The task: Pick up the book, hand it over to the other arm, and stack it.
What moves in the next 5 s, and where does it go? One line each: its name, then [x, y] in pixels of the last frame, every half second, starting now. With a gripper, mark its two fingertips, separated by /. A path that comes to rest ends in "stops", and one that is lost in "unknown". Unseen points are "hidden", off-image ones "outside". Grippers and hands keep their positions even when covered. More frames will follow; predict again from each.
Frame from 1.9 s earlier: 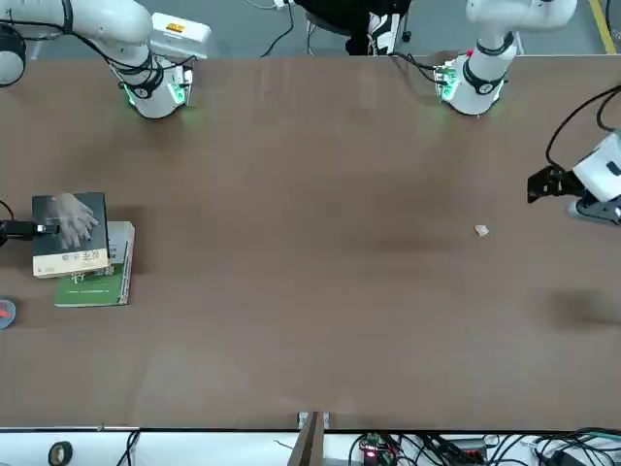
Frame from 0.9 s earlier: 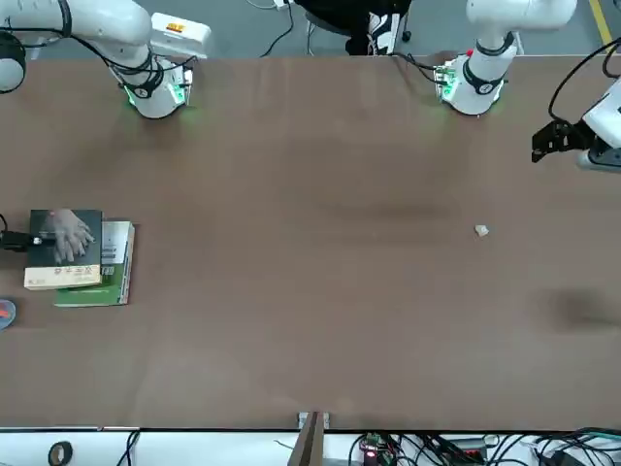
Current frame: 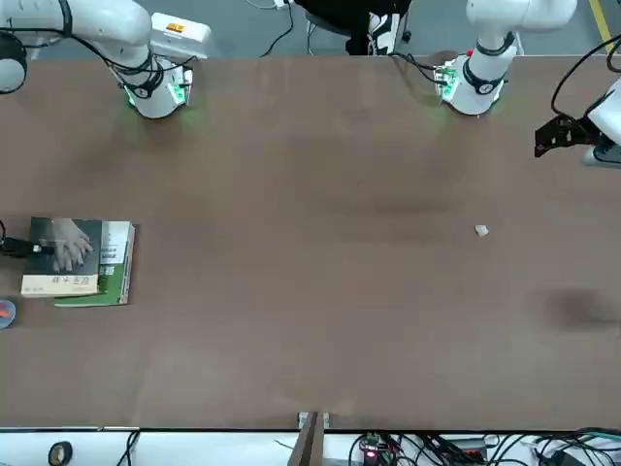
dark book with hands on cover: [63, 257] [66, 259] [73, 257] [73, 257] [74, 259] [75, 261] [77, 262] stops
left gripper: [54, 250]/[53, 254] [58, 252]/[57, 256] [64, 251]/[63, 255] [64, 251]/[63, 255] [66, 253]/[64, 257] [68, 255]/[66, 259] [69, 257]/[67, 261] stops

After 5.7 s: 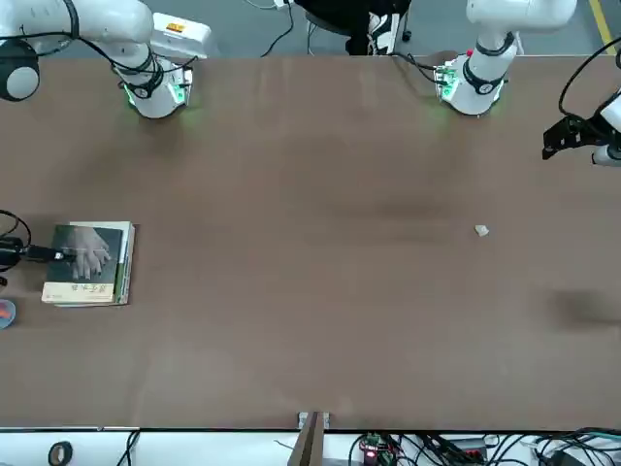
left gripper: [76, 257]/[74, 261] [78, 257]/[74, 262] [77, 256]/[71, 263] [72, 256]/[66, 263] [63, 255]/[57, 261] [49, 251]/[45, 255] [41, 248]/[38, 250] [42, 254]/[40, 257] [44, 261]/[42, 264] [41, 259]/[40, 263] [19, 243]/[17, 249]
right gripper: [544, 159]/[596, 161] [544, 159]/[596, 161] [544, 159]/[596, 161] [544, 159]/[596, 161] [544, 159]/[596, 161] [544, 159]/[596, 161] [544, 158]/[597, 160] [553, 156]/[606, 160] [561, 154]/[615, 159] stops

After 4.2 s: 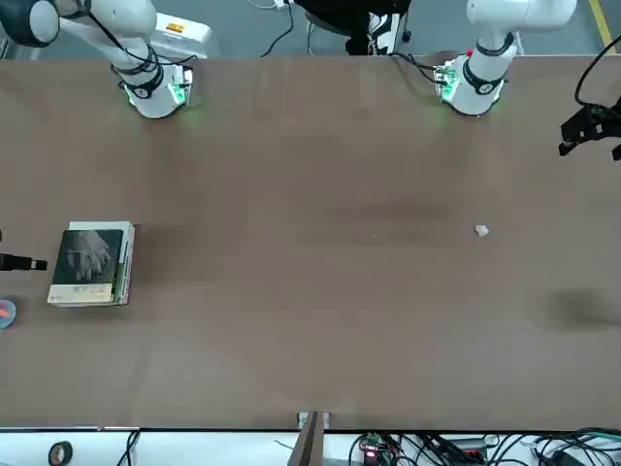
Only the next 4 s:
left gripper: [47, 264]/[46, 268] [38, 255]/[36, 260] [6, 235]/[4, 241] [14, 234]/[11, 240] [23, 232]/[19, 239] [30, 220]/[26, 227] [36, 208]/[32, 216] stops

